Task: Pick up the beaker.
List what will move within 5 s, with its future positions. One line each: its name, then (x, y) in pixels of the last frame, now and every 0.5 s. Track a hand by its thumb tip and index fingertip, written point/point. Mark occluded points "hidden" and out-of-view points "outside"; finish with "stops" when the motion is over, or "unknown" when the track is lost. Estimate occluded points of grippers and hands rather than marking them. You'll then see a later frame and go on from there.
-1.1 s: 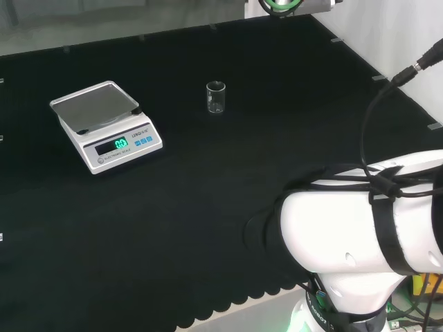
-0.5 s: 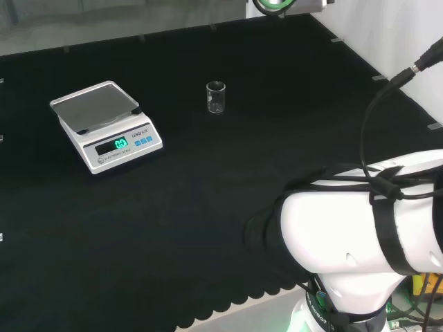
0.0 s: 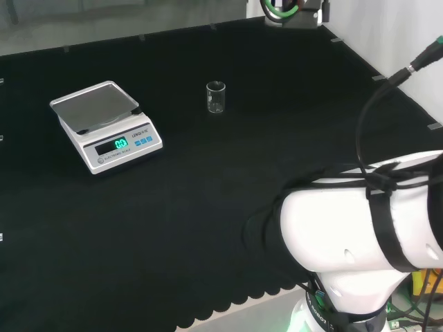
white robot hand: outside outside (204, 28)/(228, 5) (195, 35)/(217, 15) (187, 43)/(207, 25) (187, 56)/(207, 37) (196, 78)/(217, 61) (199, 83)/(220, 67) (198, 85)/(219, 69) (198, 89)/(218, 73) (199, 94)/(217, 77)

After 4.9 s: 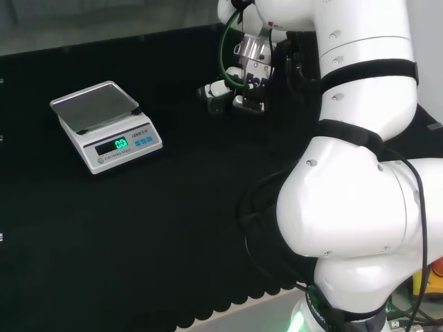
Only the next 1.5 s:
small clear glass beaker: (216, 98) (215, 98) (217, 98) (219, 80)
white robot hand: (199, 92)/(218, 76) (202, 101)/(214, 82) (205, 103)/(213, 84) (207, 86)/(217, 68)

